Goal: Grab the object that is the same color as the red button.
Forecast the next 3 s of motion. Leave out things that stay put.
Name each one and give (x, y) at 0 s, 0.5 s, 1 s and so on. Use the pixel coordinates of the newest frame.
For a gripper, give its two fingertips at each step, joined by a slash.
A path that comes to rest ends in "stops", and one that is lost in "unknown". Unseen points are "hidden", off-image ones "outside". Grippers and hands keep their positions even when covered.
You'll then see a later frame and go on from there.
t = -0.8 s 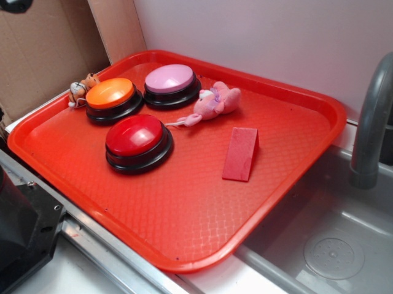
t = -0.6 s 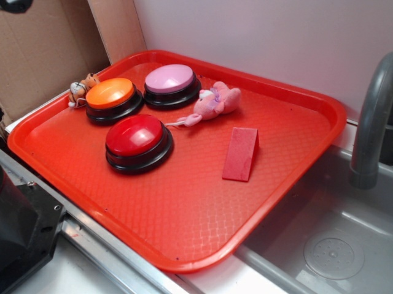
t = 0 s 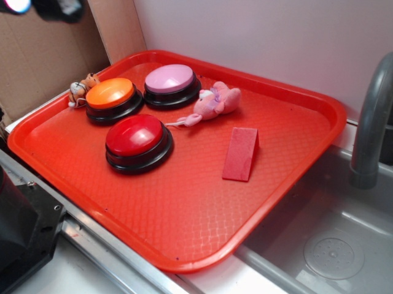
red wedge block: (241, 154) (241, 154) (241, 154) (241, 154) (243, 154) (217, 124) (147, 48)
robot's right gripper: (31, 17)/(74, 21) (131, 64)/(184, 60) (199, 119)/(249, 118) (234, 139)/(283, 140) (239, 153)/(278, 155) (223, 126)/(261, 130) (157, 46)/(190, 54)

